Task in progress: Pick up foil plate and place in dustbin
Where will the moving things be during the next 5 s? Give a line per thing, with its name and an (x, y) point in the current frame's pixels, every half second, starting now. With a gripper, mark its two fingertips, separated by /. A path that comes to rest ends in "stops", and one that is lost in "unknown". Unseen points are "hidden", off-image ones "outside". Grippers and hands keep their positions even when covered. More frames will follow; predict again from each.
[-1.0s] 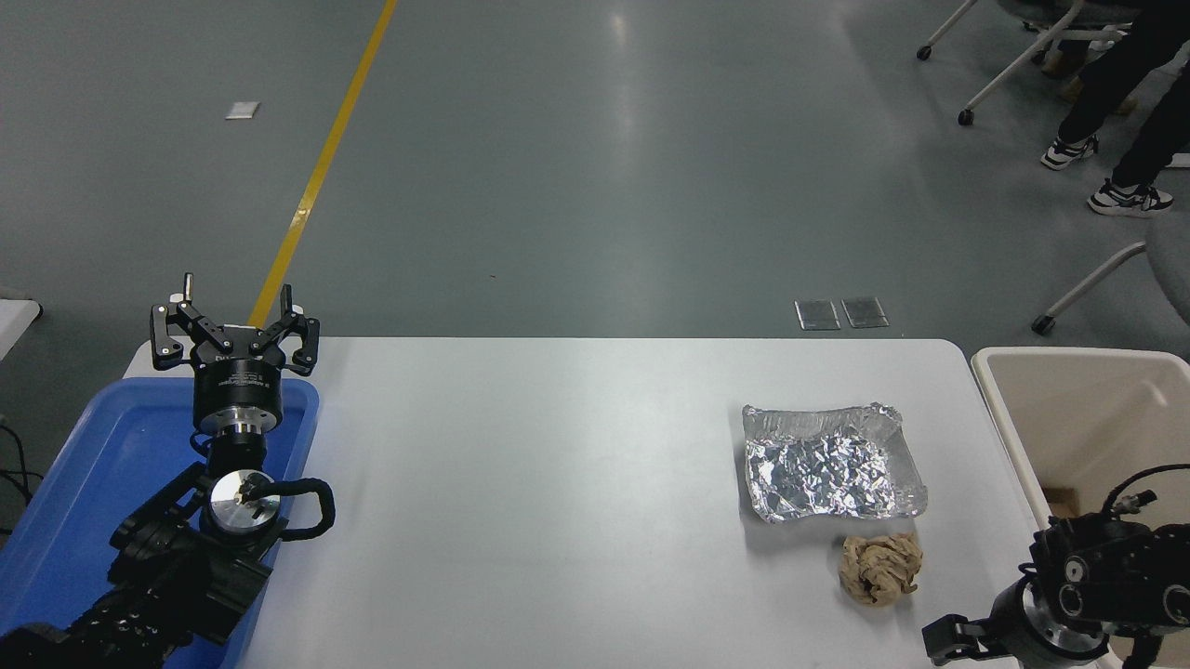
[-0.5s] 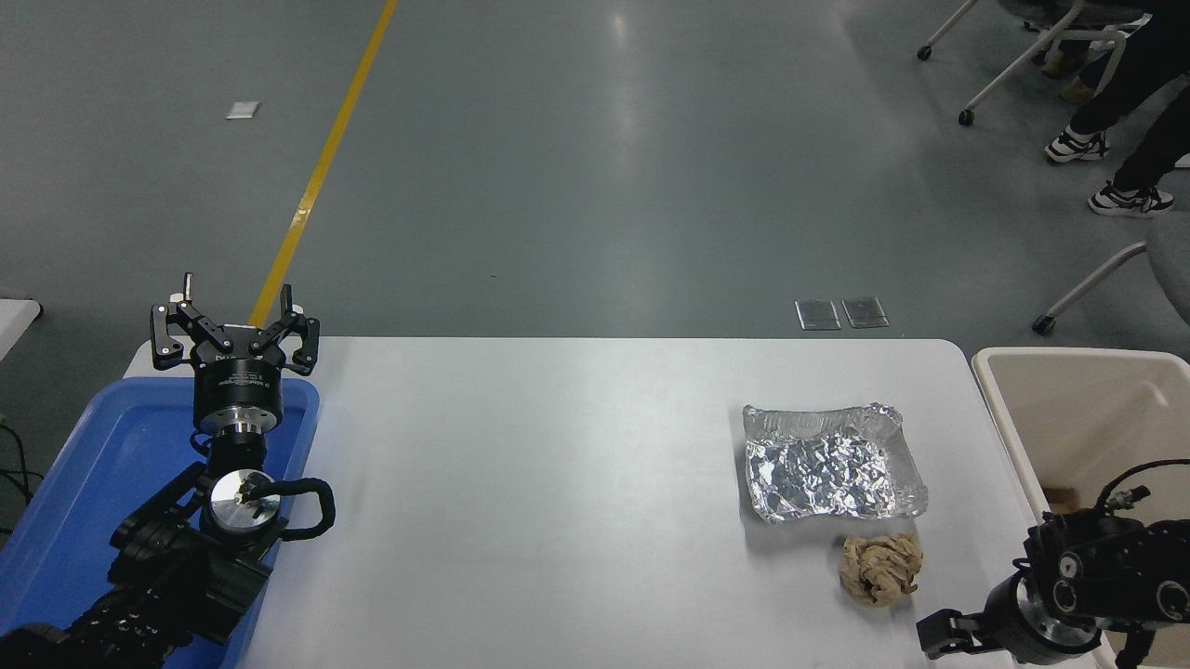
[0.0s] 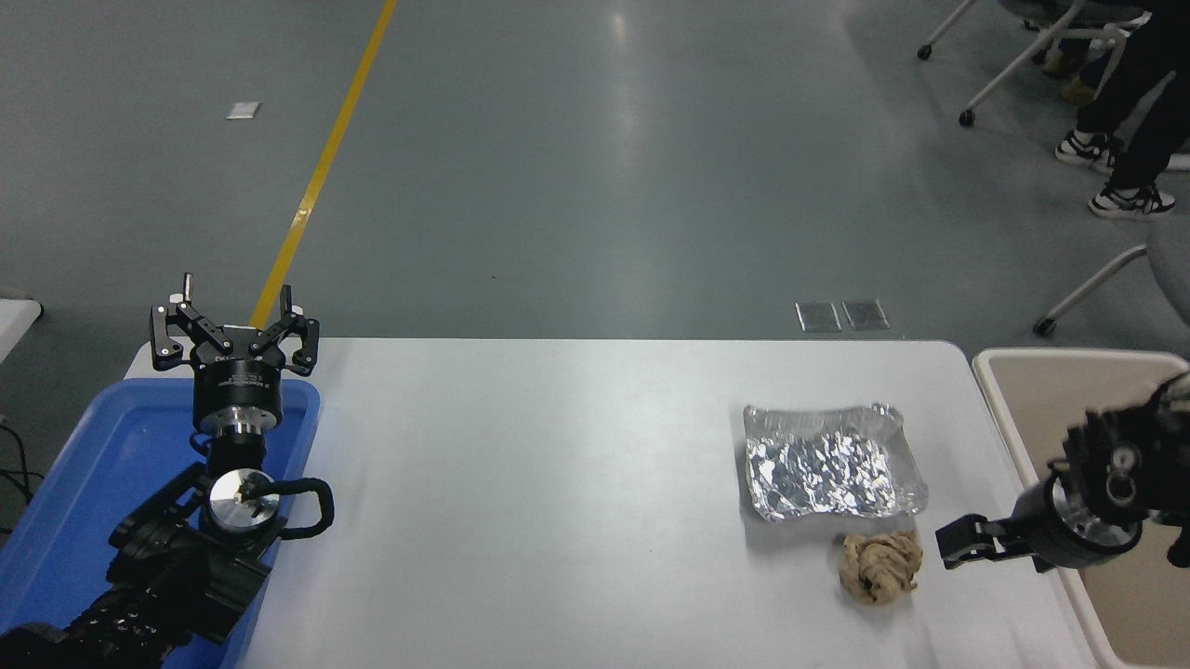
crinkled aluminium foil plate: (831, 463) (831, 463) (831, 463) (831, 463) (831, 463) (831, 463) (835, 451) (847, 420) (884, 334) (998, 225) (1140, 252)
robot's right gripper: (955, 568)/(1040, 572) (999, 409)/(1101, 409) (987, 324)/(1101, 311) (915, 320)/(1006, 314) (883, 418)/(961, 420) (875, 460)/(920, 466) (901, 463)/(901, 463) (906, 434)/(906, 434) (987, 310)/(987, 310) (1091, 183)/(1091, 183) outside

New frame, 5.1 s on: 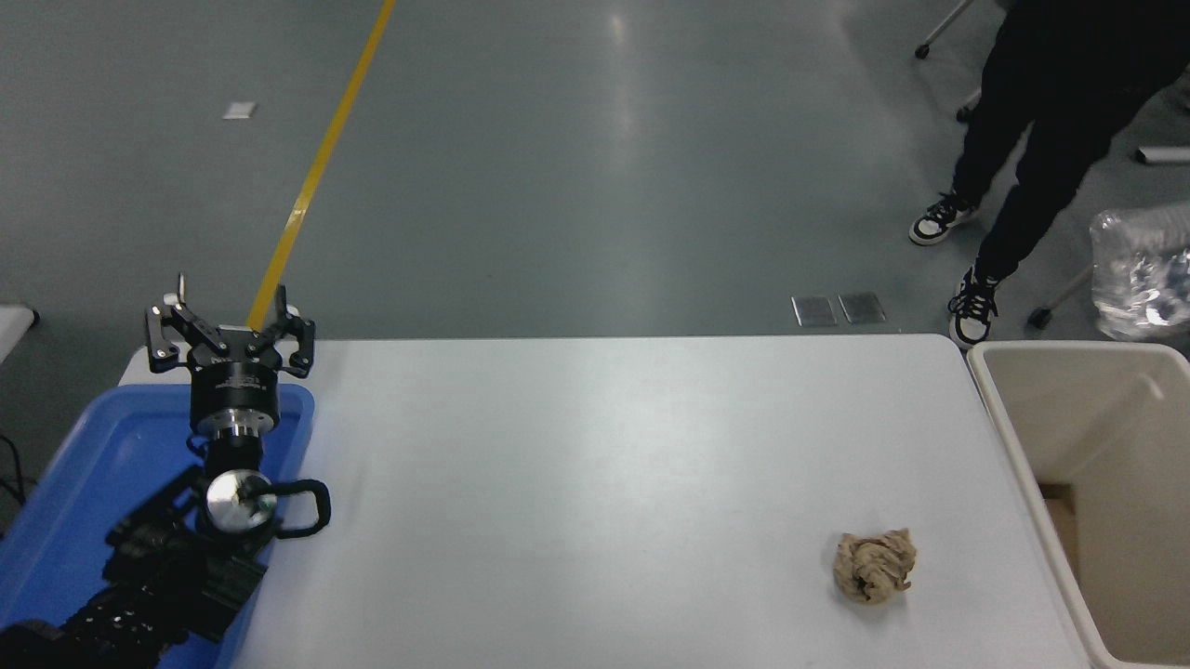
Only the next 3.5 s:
crinkled aluminium foil plate: (1175, 268) (1156, 228) (1145, 452) (1136, 469) (1121, 466) hidden hidden hidden
robot's right gripper: outside outside outside outside outside (1177, 429)/outside (926, 351)/(1013, 374) unknown

